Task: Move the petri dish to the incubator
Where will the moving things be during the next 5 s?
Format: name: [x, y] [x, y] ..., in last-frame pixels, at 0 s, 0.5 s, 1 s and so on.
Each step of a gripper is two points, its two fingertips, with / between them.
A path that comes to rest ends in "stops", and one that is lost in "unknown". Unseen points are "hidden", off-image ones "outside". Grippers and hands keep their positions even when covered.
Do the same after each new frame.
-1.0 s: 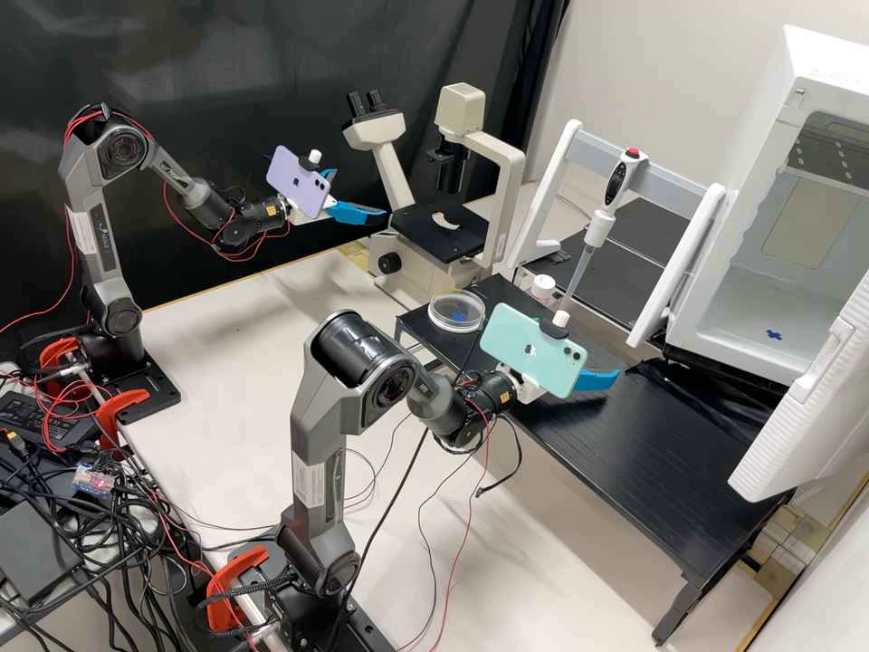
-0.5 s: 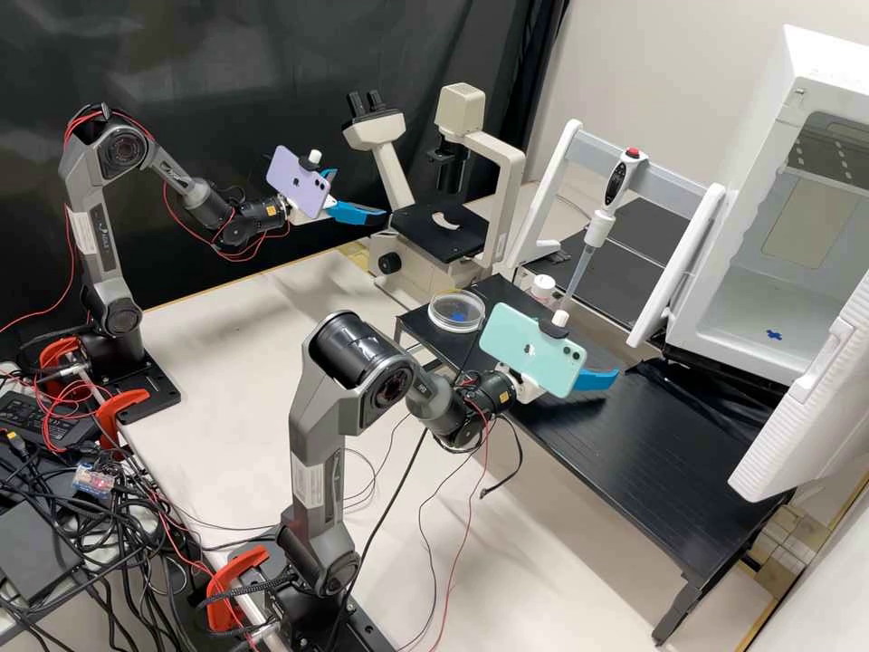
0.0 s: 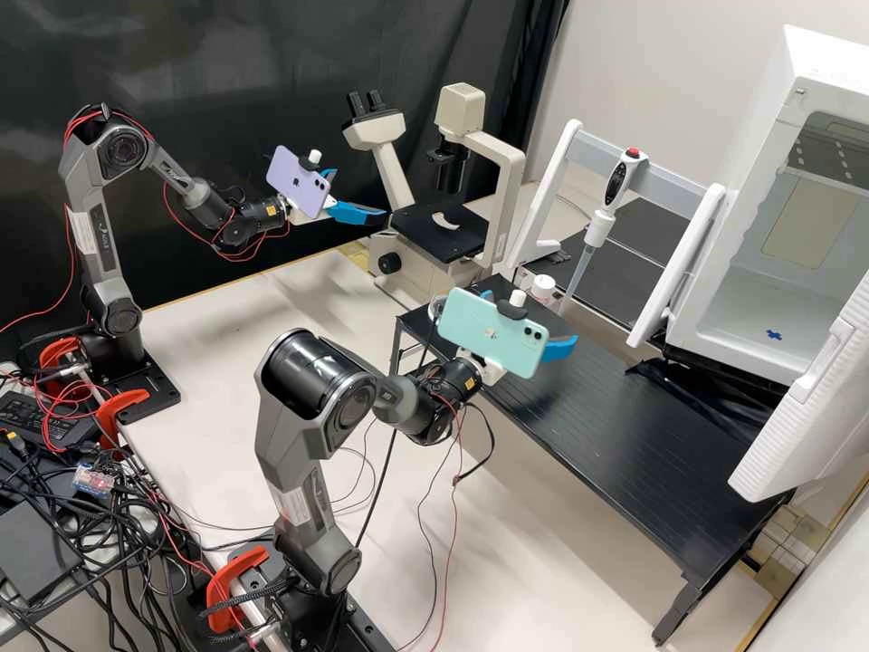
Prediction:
clear petri dish: [456, 311] hidden [456, 311] [456, 311] [456, 311] [456, 311] [456, 311] [456, 311] [458, 311] [460, 310] [473, 315]
robot's right gripper: [573, 339]/[498, 297] [527, 324]/[448, 292] [499, 323]/[420, 294] [498, 329]/[420, 302] [510, 331]/[433, 305] [507, 329]/[430, 302] [506, 329]/[429, 302] [489, 321]/[449, 307] stops

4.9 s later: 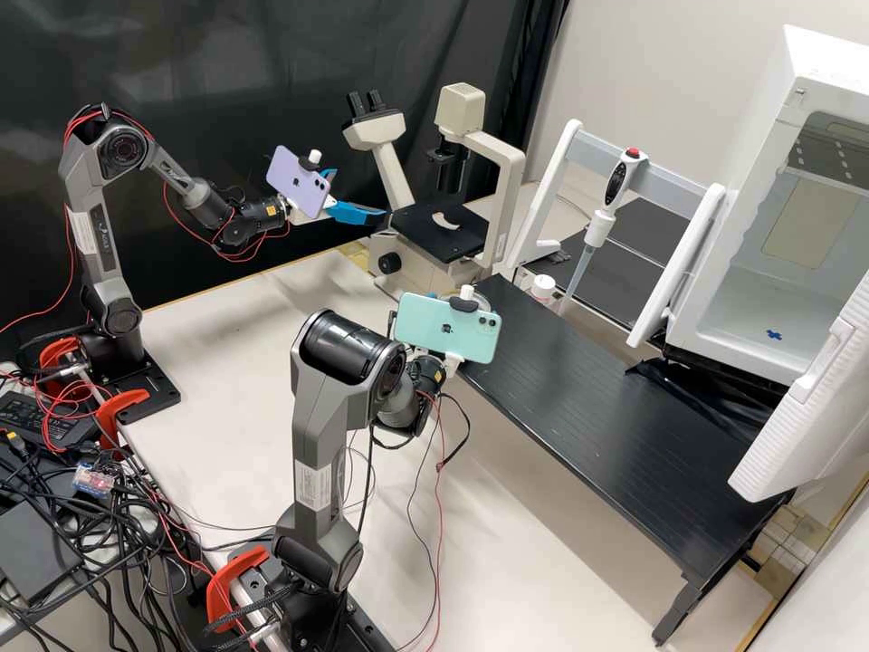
clear petri dish: [462, 310] [521, 334] [610, 347] [697, 353] [760, 364] [769, 354] [777, 345] [785, 336] stops
robot's right gripper: [491, 322]/[451, 307] [533, 337]/[494, 318] [645, 377]/[606, 346] [723, 371]/[682, 339] [790, 381]/[749, 348] [812, 377]/[771, 344] [822, 357]/[780, 328] [817, 356]/[777, 326] [831, 368]/[754, 313] [822, 375]/[746, 319] [819, 388]/[742, 324]

